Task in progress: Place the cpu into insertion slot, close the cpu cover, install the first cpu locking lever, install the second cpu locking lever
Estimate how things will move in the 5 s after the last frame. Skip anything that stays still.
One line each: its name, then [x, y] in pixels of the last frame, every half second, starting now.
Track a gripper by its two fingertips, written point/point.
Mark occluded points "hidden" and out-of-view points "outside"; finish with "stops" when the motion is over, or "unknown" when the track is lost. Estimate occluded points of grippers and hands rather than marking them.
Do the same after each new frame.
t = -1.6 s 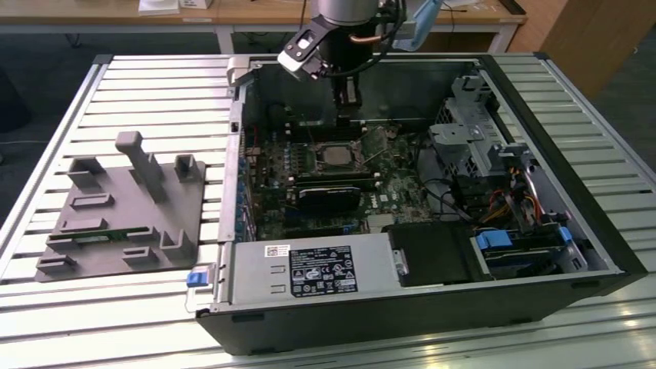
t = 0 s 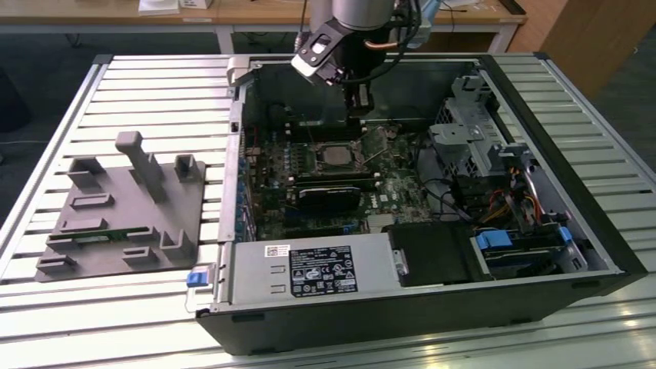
gripper: [352, 135]/[352, 134] [360, 134]/[360, 134] [367, 136]/[367, 135] [369, 138]/[369, 138] [377, 139]/[377, 139] [382, 139]/[382, 139] [386, 139]/[386, 139] [390, 140]/[390, 139] [394, 139]/[393, 139] stops

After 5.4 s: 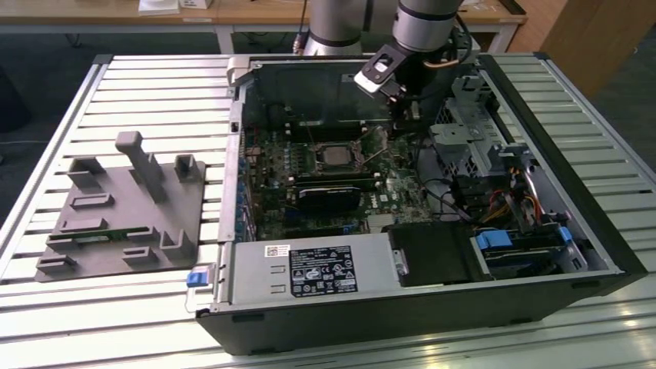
metal CPU socket cover: [373, 147] [371, 145] [367, 143] [363, 141] [360, 141] [357, 141] [351, 145] [346, 148] [340, 152] stops
gripper: [392, 144]/[392, 144] [386, 144]/[386, 144] [380, 144]/[380, 144] [372, 145]/[372, 145] [367, 145]/[367, 145] [365, 146]/[365, 146] [364, 146]/[364, 146] [362, 147]/[362, 147] [358, 149]/[358, 149] [348, 150]/[348, 150] [344, 151]/[344, 151]

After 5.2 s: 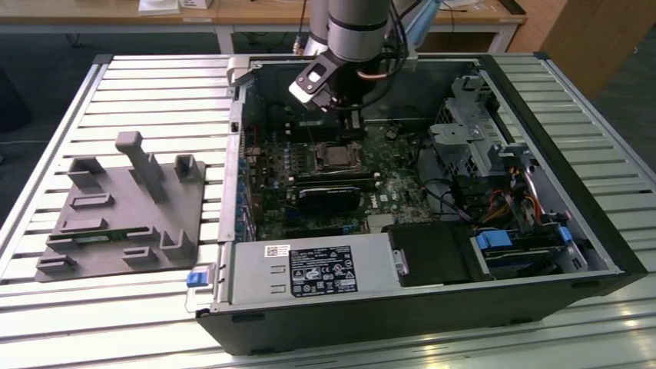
gripper: [343, 152]/[343, 152] [336, 154]/[336, 154] [333, 156]/[333, 156] [328, 159]/[328, 158] [327, 161]/[327, 161] [326, 163]/[326, 163] [326, 164]/[326, 164] [326, 164]/[326, 164] [327, 162]/[327, 162] stops

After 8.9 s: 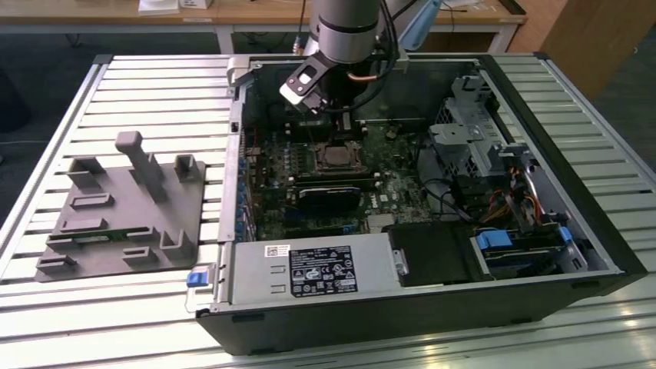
gripper: [336, 153]/[336, 153] [336, 153]/[336, 153] [336, 153]/[336, 153] [337, 152]/[336, 152] [337, 150]/[337, 150] [337, 148]/[337, 148] [337, 146]/[337, 146] [338, 142]/[338, 141] stops

